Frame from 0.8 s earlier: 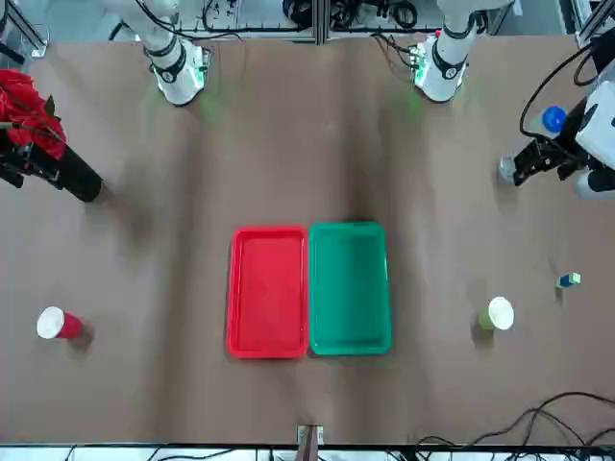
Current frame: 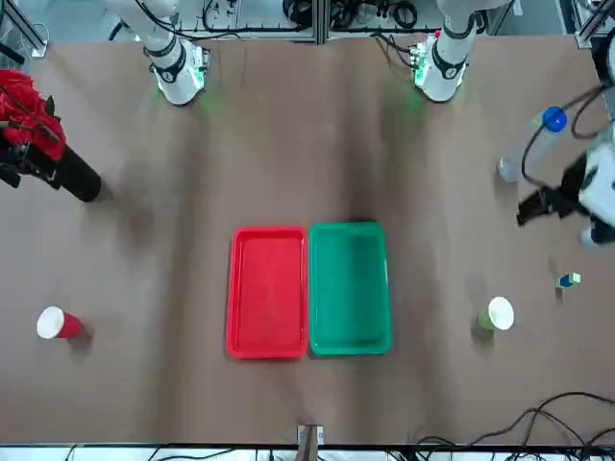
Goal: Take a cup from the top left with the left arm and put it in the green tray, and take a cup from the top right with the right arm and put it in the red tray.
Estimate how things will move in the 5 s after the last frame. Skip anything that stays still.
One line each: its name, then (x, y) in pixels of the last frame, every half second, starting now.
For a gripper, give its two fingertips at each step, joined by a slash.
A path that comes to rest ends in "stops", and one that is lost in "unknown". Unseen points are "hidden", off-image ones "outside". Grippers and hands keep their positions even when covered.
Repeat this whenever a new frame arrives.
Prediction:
red paper cup: (59, 324) (59, 324) (59, 324) (59, 324) (59, 324) (59, 324) (64, 315) (73, 301) (106, 285) (173, 274) (231, 274)
left gripper: (57, 188)/(61, 178) (64, 238)/(67, 227) (72, 288)/(73, 276) (76, 319)/(76, 306) (75, 321)/(75, 309) (74, 324)/(74, 311) (77, 318)/(76, 306) (81, 306)/(81, 295) (107, 296)/(111, 286) (171, 289)/(177, 279) (235, 288)/(240, 279)
right gripper: (517, 215)/(521, 226) (504, 254)/(509, 265) (492, 293)/(496, 305) (484, 316)/(489, 327) (484, 314)/(490, 325) (484, 311)/(490, 323) (452, 299)/(457, 310) (397, 279)/(403, 290) (357, 273)/(363, 283) (345, 283)/(351, 293) (344, 291)/(349, 301)

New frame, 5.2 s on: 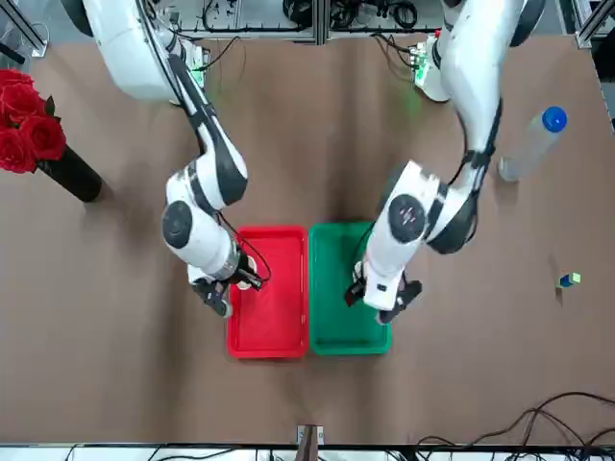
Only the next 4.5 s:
left gripper: (257, 289)/(261, 280) (260, 294)/(265, 285) (262, 293)/(267, 284) (236, 303)/(241, 293) (193, 308)/(198, 298) (85, 297)/(89, 285) (45, 266)/(49, 255) (55, 234)/(58, 224) (55, 222)/(59, 212) (62, 212)/(66, 202)
right gripper: (345, 296)/(350, 305) (424, 274)/(430, 283) (488, 202)/(493, 217) (497, 198)/(501, 211) (504, 195)/(508, 206) (508, 196)/(511, 206) stops

